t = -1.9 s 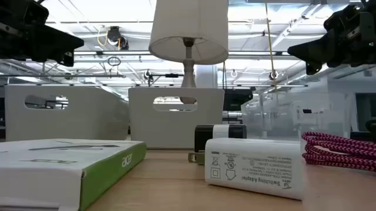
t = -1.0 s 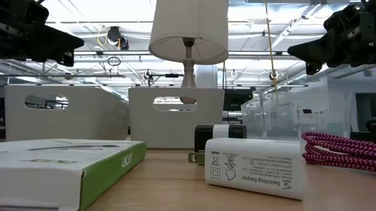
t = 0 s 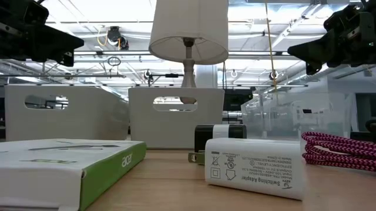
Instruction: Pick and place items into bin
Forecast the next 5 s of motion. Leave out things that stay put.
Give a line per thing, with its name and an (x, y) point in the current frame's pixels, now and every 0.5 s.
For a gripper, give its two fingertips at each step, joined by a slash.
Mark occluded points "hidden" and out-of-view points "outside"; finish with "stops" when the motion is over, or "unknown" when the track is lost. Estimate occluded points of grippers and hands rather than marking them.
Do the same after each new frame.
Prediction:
robot's left gripper: (82, 41)/(81, 41) (82, 41)/(81, 41) (82, 41)/(81, 41) (82, 41)/(81, 41) (82, 41)/(81, 41) (82, 36)/(81, 35) (84, 29)/(83, 28) (84, 35)/(83, 34) (84, 34)/(83, 33) (84, 31)/(83, 30) (84, 31)/(83, 30)
robot's right gripper: (291, 61)/(291, 61) (291, 61)/(291, 61) (291, 61)/(291, 61) (291, 61)/(291, 61) (290, 59)/(290, 59) (290, 45)/(290, 45) (294, 14)/(291, 17) (374, 38)/(356, 49) outside outside outside

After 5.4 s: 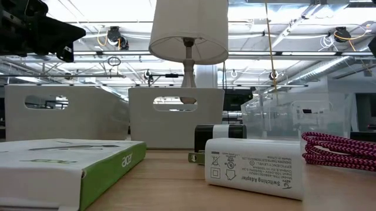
black cable with red tie: hidden (290, 24) (287, 62) (288, 94) (291, 106) (293, 117) (296, 128) (297, 132) stops
robot's right gripper: outside (308, 26)/(308, 28) (265, 75)/(266, 76) (276, 95)/(277, 95) (283, 113)/(285, 113) (282, 115)/(286, 114) (263, 74)/(268, 77) (287, 4)/(286, 6) outside outside outside

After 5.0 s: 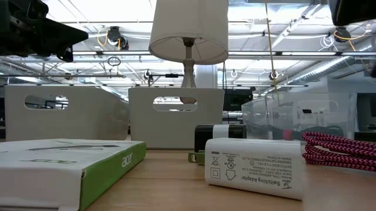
black bundled cable: hidden hidden hidden (337, 39) (294, 99) (298, 118) (298, 130) stops
robot's right gripper: outside outside outside (292, 27)/(292, 27) (281, 101)/(281, 101) (290, 118)/(290, 118) (287, 115)/(290, 114) (279, 44)/(279, 52) (280, 45)/(280, 46) (283, 42)/(283, 43) (302, 27)/(301, 29)

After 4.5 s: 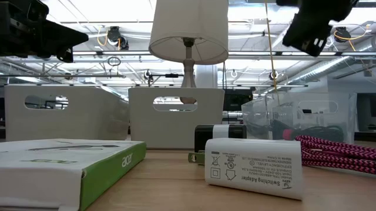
pink braided cable: (341, 155) (341, 155) (341, 155) (341, 155) (342, 155) (340, 152) (337, 80) (298, 19) (284, 81) (291, 108) (291, 118)
robot's left gripper: (87, 36)/(86, 36) (88, 38)/(87, 37) (90, 40)/(89, 40) (90, 43)/(89, 43) stops
robot's right gripper: (284, 40)/(284, 41) (306, 26)/(305, 28) (340, 16)/(333, 35) (365, 55)/(358, 97) outside outside outside (263, 10)/(263, 11) (267, 85)/(267, 85) (273, 109)/(274, 109) (267, 104)/(272, 105)

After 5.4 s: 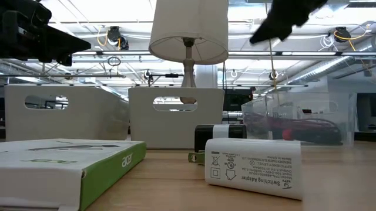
black adapter with white band: (220, 141) (220, 141) (220, 141) (220, 141) (220, 141) (220, 141) (221, 141) (221, 141) (222, 141) (233, 96) (230, 75)
robot's left gripper: (90, 45)/(89, 44) (90, 42)/(89, 42) (90, 42)/(90, 42) (125, 34)/(125, 34) outside (254, 12)/outside (240, 94)/(229, 85) (234, 127)/(222, 129) (235, 123)/(218, 131) (231, 125)/(220, 130) (221, 25)/(215, 26)
robot's right gripper: (250, 39)/(250, 40) (263, 28)/(263, 28) (279, 53)/(279, 53) (278, 53)/(278, 53) (275, 47)/(275, 47) (276, 42)/(276, 42) stops

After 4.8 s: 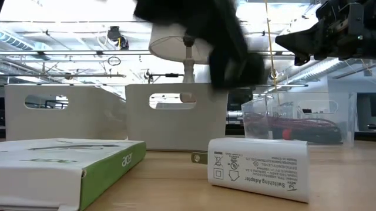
black adapter with white band: (240, 70) (217, 84) (194, 98) hidden hidden hidden hidden hidden hidden hidden hidden
white switching adapter: (257, 168) (257, 168) (257, 168) (257, 168) (257, 168) (257, 168) (257, 168) (257, 168) (257, 168) (253, 168) (247, 169)
robot's left gripper: (247, 50)/(238, 47) (193, 73)/(188, 75) (195, 93)/(191, 95) (194, 96)/(191, 97) (193, 84)/(191, 84) (151, 38)/(151, 38) (128, 52)/(127, 52) (126, 56)/(125, 56) (123, 62)/(122, 62) (122, 45)/(120, 44) (118, 54)/(116, 53)
robot's right gripper: (276, 41)/(276, 41) (275, 42)/(275, 42) (274, 44)/(274, 44) (274, 45)/(274, 45) (274, 46)/(274, 46) (278, 21)/(278, 21) outside outside outside/(236, 41) (247, 104)/(245, 136) (277, 182)/(265, 181)

